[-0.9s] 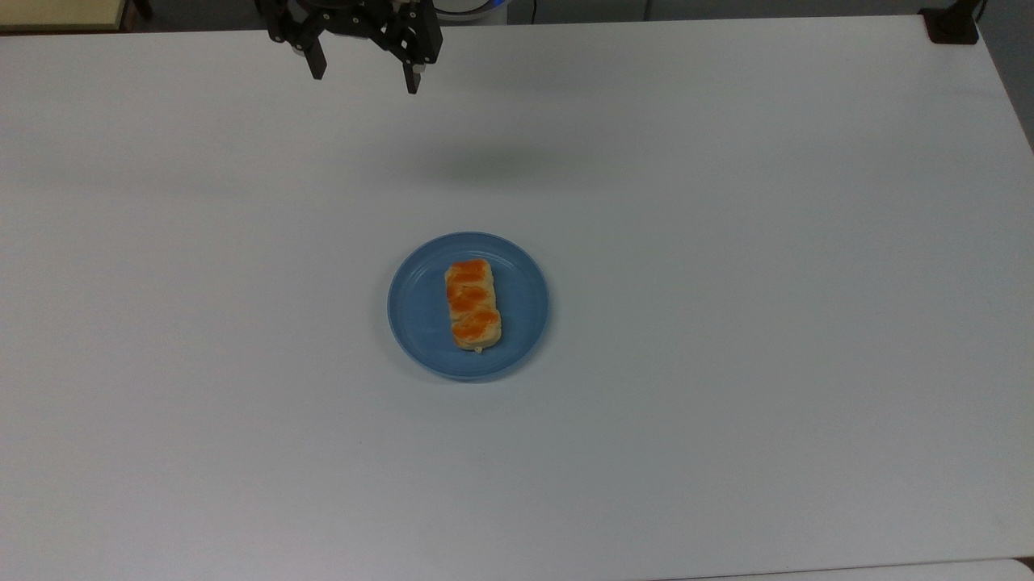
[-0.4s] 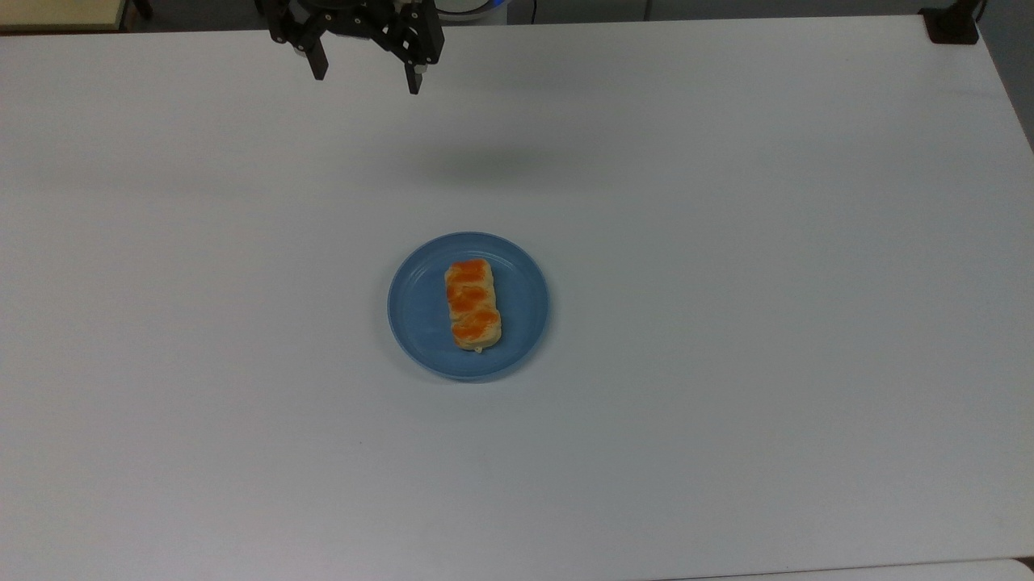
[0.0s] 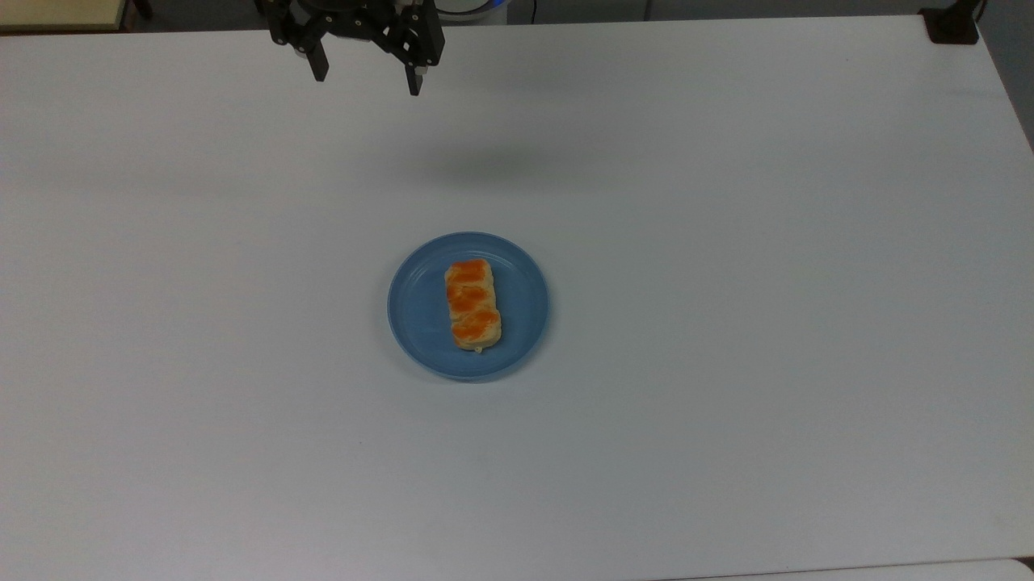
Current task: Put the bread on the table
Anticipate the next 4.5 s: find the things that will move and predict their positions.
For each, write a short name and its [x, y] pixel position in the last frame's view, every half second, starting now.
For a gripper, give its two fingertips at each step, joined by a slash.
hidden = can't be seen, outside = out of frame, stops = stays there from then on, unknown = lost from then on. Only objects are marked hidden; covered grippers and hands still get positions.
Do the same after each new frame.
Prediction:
golden bread loaf: [472, 303] [472, 303] [472, 303] [472, 303] [475, 304] [469, 277] [437, 180] [438, 158] [454, 163] [454, 163]
gripper: [328, 75]/[413, 88] [373, 122]/[457, 131] [466, 238]/[543, 245] [448, 289]/[521, 297] [446, 310]/[510, 315] [465, 302]/[484, 304] [420, 153]/[442, 152] [426, 148]/[458, 147] [429, 168]/[493, 172] [398, 114]/[477, 122]

